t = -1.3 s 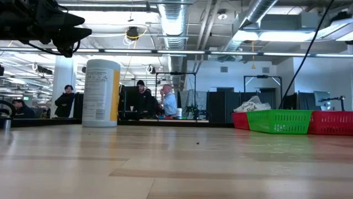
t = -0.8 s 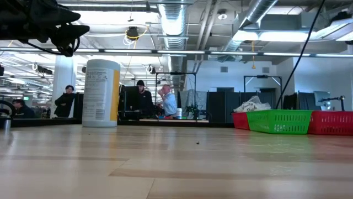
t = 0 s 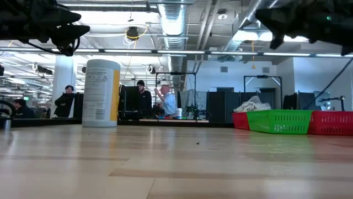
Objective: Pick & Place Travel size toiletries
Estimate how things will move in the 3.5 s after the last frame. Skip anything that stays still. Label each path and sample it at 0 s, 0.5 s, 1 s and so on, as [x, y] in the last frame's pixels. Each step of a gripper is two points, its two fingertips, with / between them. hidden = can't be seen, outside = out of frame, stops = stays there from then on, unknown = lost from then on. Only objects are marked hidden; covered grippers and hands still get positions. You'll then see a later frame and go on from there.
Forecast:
robot's left gripper: [89, 28]/[81, 19] [89, 23]/[81, 12] [83, 28]/[74, 19] [79, 19]/[68, 10] [85, 24]/[75, 14] [87, 50]/[77, 41] [88, 60]/[78, 52] [88, 60]/[79, 52]
robot's right gripper: [252, 13]/[252, 13] [261, 32]/[261, 32] [264, 56]/[264, 56] [264, 59]/[264, 59] stops

